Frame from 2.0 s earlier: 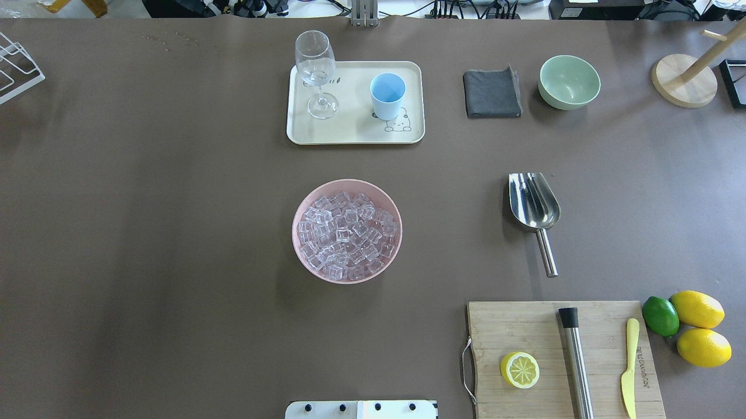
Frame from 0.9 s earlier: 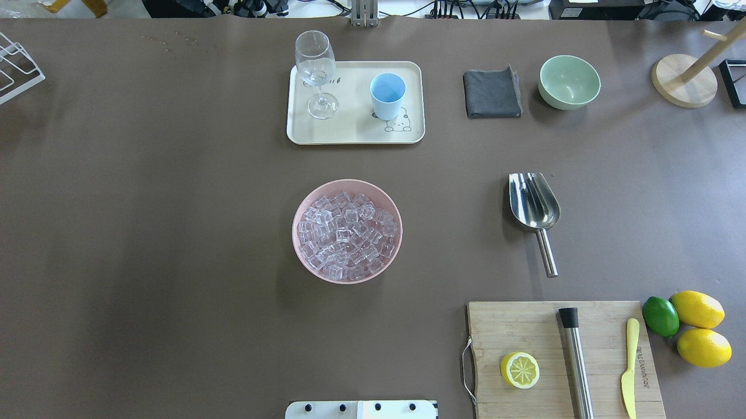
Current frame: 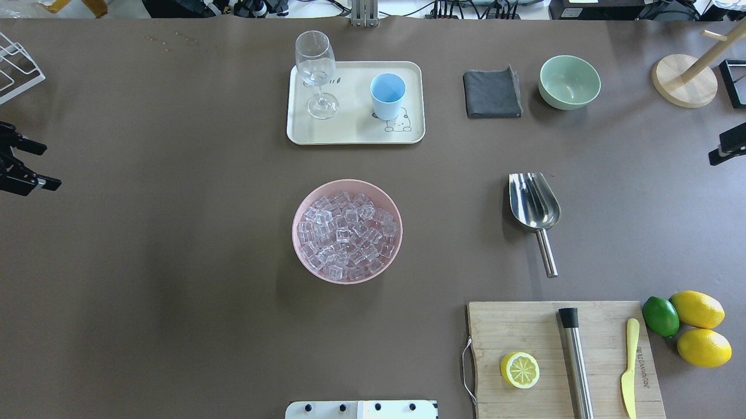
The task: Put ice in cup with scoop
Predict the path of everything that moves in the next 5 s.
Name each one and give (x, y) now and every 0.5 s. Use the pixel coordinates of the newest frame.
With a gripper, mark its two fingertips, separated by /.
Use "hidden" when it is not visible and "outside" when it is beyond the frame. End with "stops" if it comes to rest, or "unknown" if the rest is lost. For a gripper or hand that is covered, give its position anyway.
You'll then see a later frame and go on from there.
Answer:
robot's left gripper: (45, 152)/(57, 184) (116, 155)/(117, 192) (180, 164)/(172, 207) (230, 178)/(220, 222) (261, 201)/(252, 244) (272, 215)/(265, 259) (282, 212)/(278, 256) (287, 218)/(284, 262) (291, 216)/(289, 259) stops
robot's right gripper: (713, 161)/outside (622, 182)/(673, 187) (567, 214)/(614, 217) (546, 238)/(592, 239) (529, 257)/(574, 256) (527, 259)/(568, 256) (529, 259)/(565, 257) (530, 260)/(558, 259) (530, 260)/(553, 259) (532, 261)/(552, 260) (537, 261)/(547, 261)

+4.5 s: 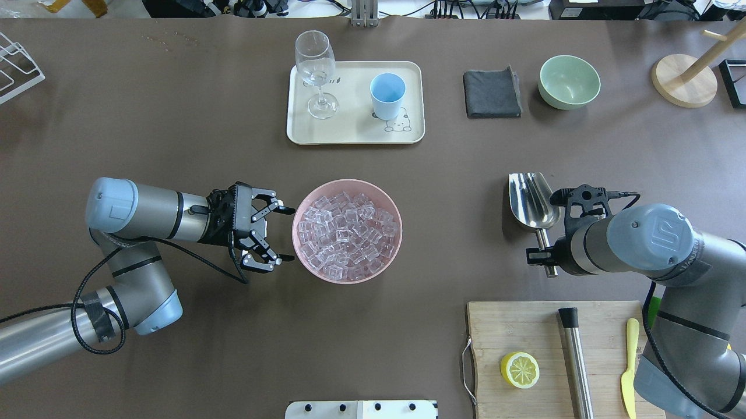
metal scoop: (536, 212) (536, 203) (536, 194) (553, 164) (580, 121) (570, 111) (517, 143) (463, 194) (445, 224) (430, 228) hidden
robot's right gripper: (532, 261)/(552, 260) (536, 261)/(547, 261) (543, 257)/(553, 255) (571, 207)/(581, 203) (624, 140)/(634, 134) (642, 144)/(649, 135) (575, 171)/(580, 161) (523, 222)/(527, 210) (509, 245)/(513, 233) (503, 245)/(508, 233) (486, 239)/(493, 228)

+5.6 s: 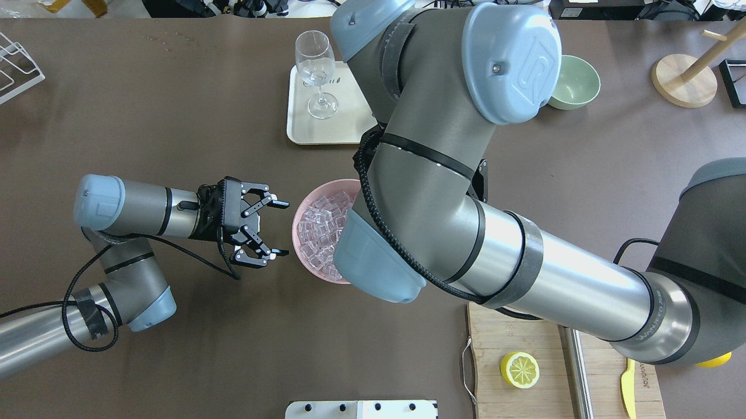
pink bowl of ice: (346, 232) (346, 232) (346, 232) (346, 232) (346, 232) (343, 231) (338, 230) (336, 230) (334, 231) stops
small heap of clear ice cubes: (344, 236) hidden hidden hidden hidden hidden hidden (321, 236) (318, 238) (315, 237) (312, 235)
clear ice cube: (325, 204) (325, 204) hidden hidden hidden hidden hidden hidden (314, 189) (313, 186) (312, 181)
robot's right gripper: (470, 250)/(477, 238) (461, 263)/(468, 251) (444, 262)/(450, 251) (435, 262)/(443, 252) (427, 259)/(434, 249) (416, 254)/(423, 244) (406, 253)/(413, 243) (398, 250)/(403, 240) (405, 254)/(409, 243) stops

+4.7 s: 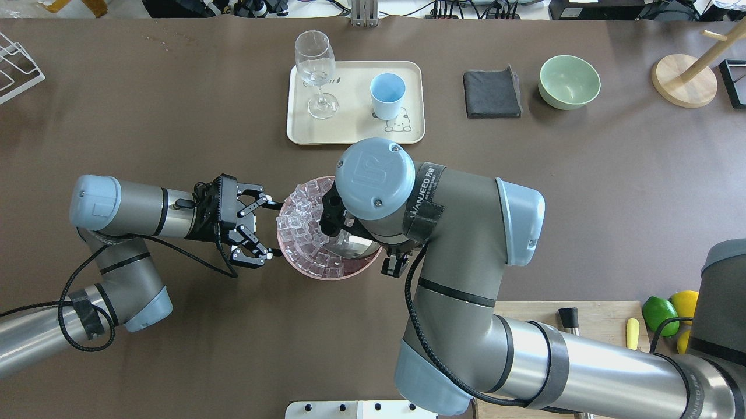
metal scoop: (352, 241) (349, 237) (346, 237) (342, 238) (339, 239) (336, 241) (329, 245) (324, 260) (329, 258) (329, 252) (340, 228)
pink bowl of ice: (332, 228) (330, 226) (327, 228) (324, 231) (323, 234) stops
small heap of clear ice cubes: (314, 236) (311, 234) (309, 234) (307, 234) (303, 236) (298, 237) (294, 242) (293, 259) (296, 259) (295, 252) (307, 227)
robot's left gripper: (283, 210)/(283, 252) (282, 209)/(282, 252) (275, 207)/(274, 249) (273, 205)/(272, 247) (271, 203)/(270, 245) (269, 202)/(268, 244) (267, 199)/(265, 241) (267, 200)/(264, 242) (266, 199)/(264, 241) (262, 198)/(258, 240) (255, 192)/(252, 233)
robot's right gripper: (406, 252)/(409, 241) (401, 249)/(404, 238) (394, 253)/(396, 242) (393, 254)/(396, 243) (394, 255)/(396, 244) (394, 255)/(396, 244) (384, 260)/(386, 249) (378, 271)/(379, 259) (384, 269)/(384, 258) (384, 269)/(384, 258) (387, 253)/(388, 242)

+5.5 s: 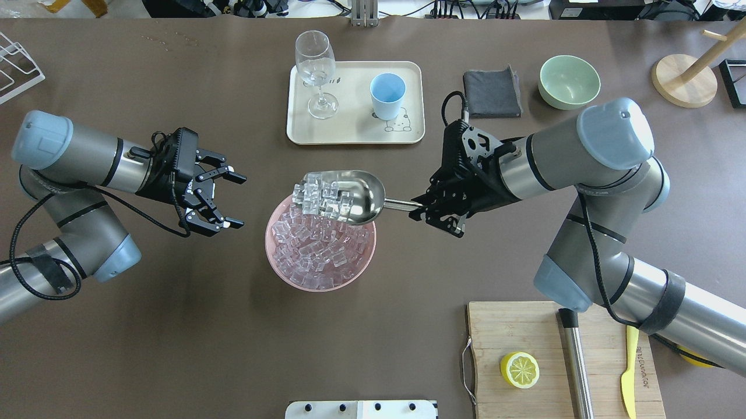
metal scoop: (356, 198) (379, 153) (400, 113) (423, 78) (444, 61) (453, 59) (449, 64) (442, 80) (435, 95) (432, 105) (433, 108)
small heap of clear ice cubes: (324, 197) (354, 149) (374, 106) (399, 69) (424, 50) (436, 47) (432, 52) (423, 69) (414, 85) (411, 95) (413, 100)
robot's left gripper: (245, 183)/(241, 224) (205, 188)/(204, 229) (164, 182)/(170, 219) (117, 172)/(131, 204) (48, 165)/(72, 192) outside outside outside outside outside outside
robot's right gripper: (410, 217)/(411, 206) (433, 178)/(436, 168) (450, 143)/(453, 134) (465, 114)/(470, 105) (482, 100)/(488, 94) (482, 97)/(489, 92) (474, 98)/(481, 93) (457, 106)/(465, 102) (453, 127)/(461, 122) (458, 134)/(466, 129) (458, 136)/(466, 132)

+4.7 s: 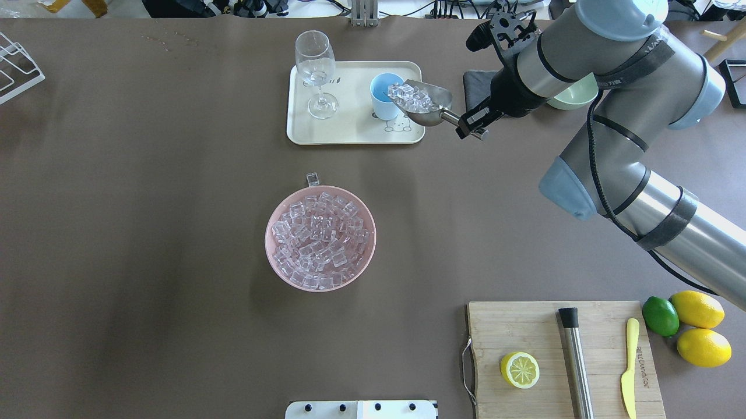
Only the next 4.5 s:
metal scoop: (432, 106) (434, 109) (432, 106) (429, 101) (427, 98) (421, 97) (420, 98) (424, 99) (436, 100) (461, 98)
small heap of clear ice cubes: (411, 97) (414, 101) (413, 98) (409, 92) (404, 87) (392, 88) (385, 88) stops
robot's right gripper: (458, 134)/(466, 130) (458, 137)/(466, 132) (455, 133)/(463, 129) (452, 126)/(460, 122) (449, 119)/(458, 115) (444, 118)/(453, 115) (443, 119)/(451, 116) (447, 119)/(455, 116) (462, 120)/(470, 117) (490, 118)/(498, 115)

